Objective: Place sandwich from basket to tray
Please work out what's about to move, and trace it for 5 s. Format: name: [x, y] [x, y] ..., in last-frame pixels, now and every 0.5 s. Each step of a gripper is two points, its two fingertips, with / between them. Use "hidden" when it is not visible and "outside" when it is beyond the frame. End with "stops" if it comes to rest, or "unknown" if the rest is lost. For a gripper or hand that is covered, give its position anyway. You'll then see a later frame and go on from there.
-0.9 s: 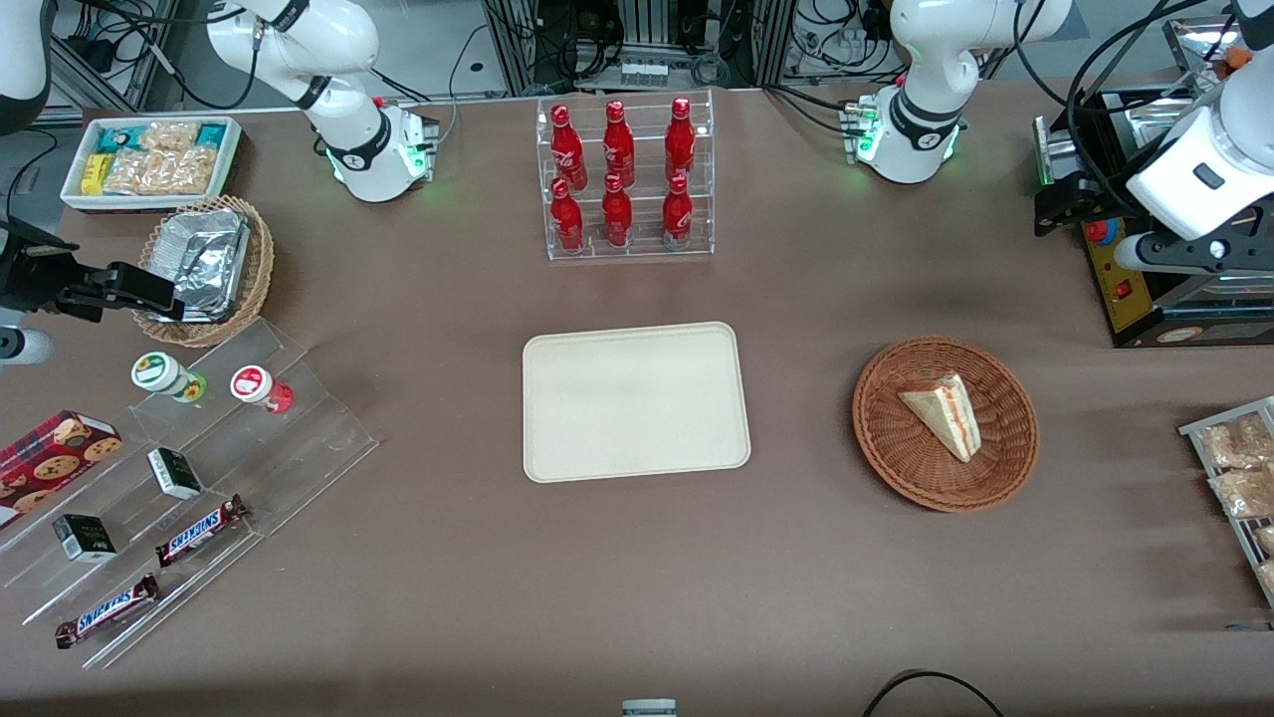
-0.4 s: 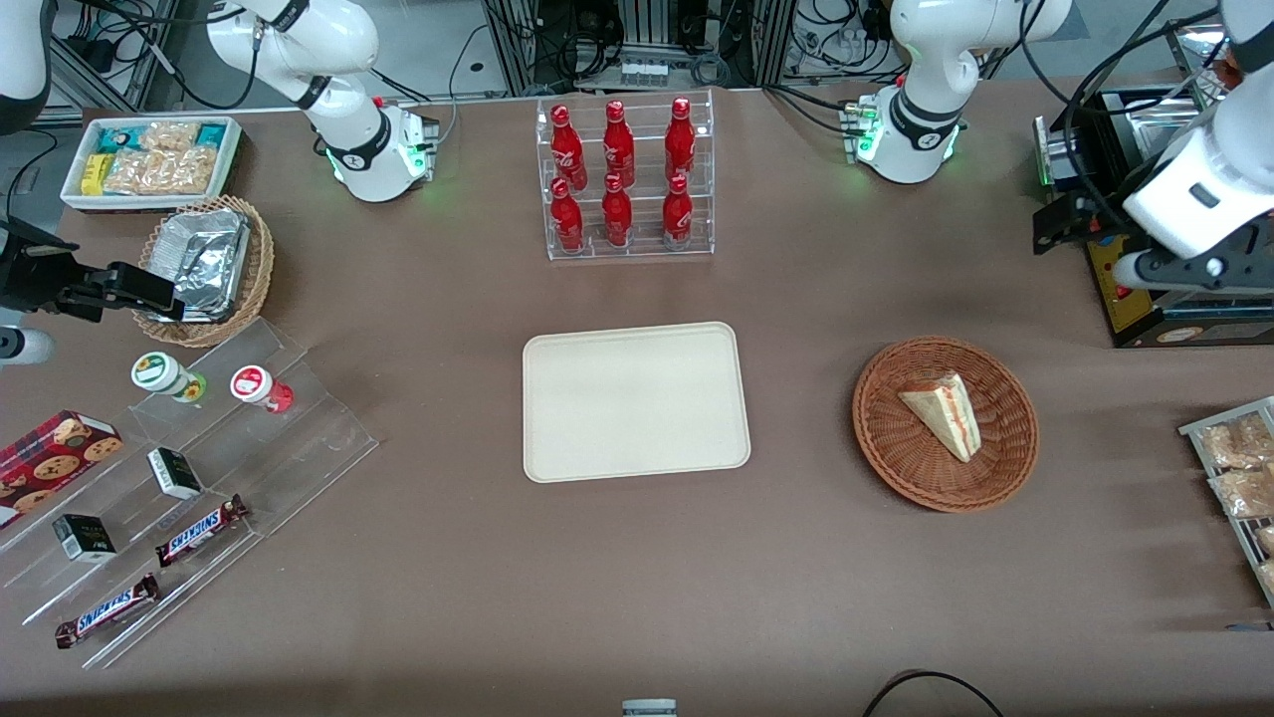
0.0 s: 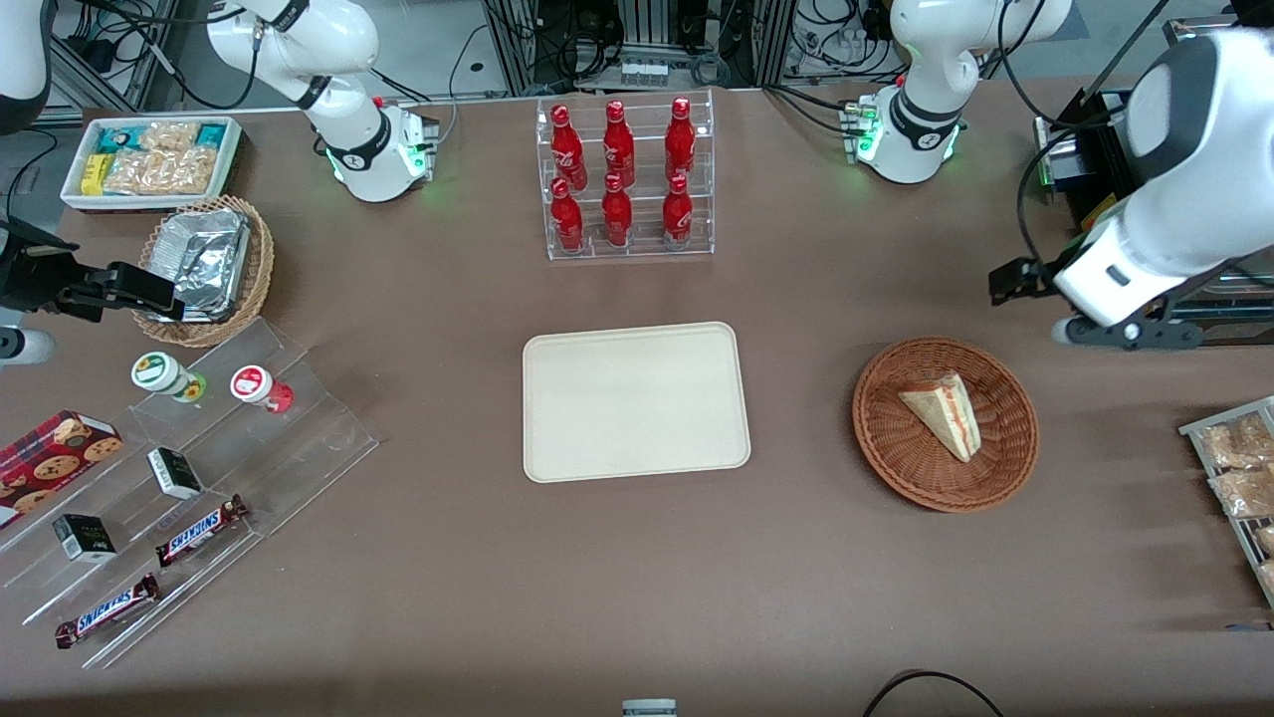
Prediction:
triangular sandwich: [946, 412] [946, 412] [946, 412] [946, 412] [946, 412] [946, 415] [934, 415] [870, 412] [753, 401] [677, 397] [647, 400]
gripper: [996, 300]/[1068, 304] [957, 348]/[1019, 345] [942, 383]/[995, 362] [926, 405]/[969, 375] [920, 409]/[963, 379] [925, 411]/[960, 388] [929, 400]/[943, 392] [872, 386]/[882, 383] [745, 365]/[754, 364] [659, 365]/[668, 364] [644, 379]/[652, 378]

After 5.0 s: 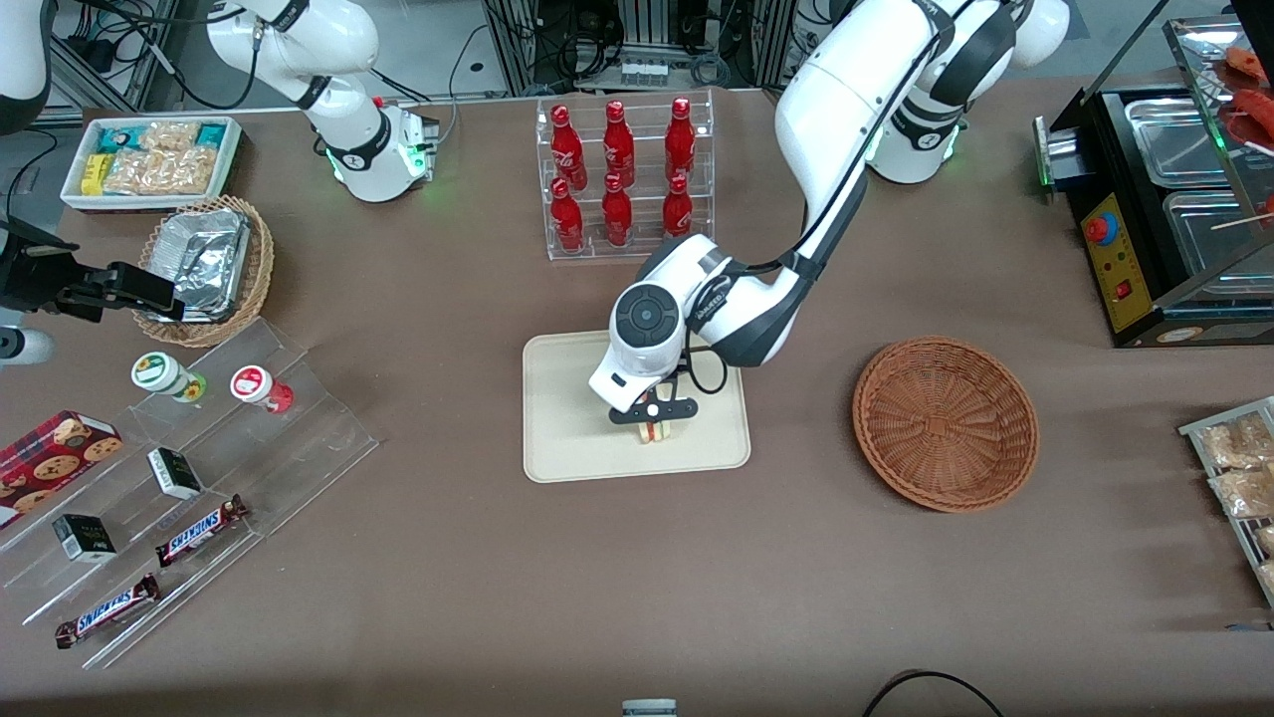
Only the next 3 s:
gripper: [644, 379]/[652, 378] [630, 382]/[650, 379] [608, 379]/[664, 374] [697, 397]/[760, 390] [814, 389]/[881, 391] [937, 337]/[1010, 339] [1030, 290]/[1110, 290]

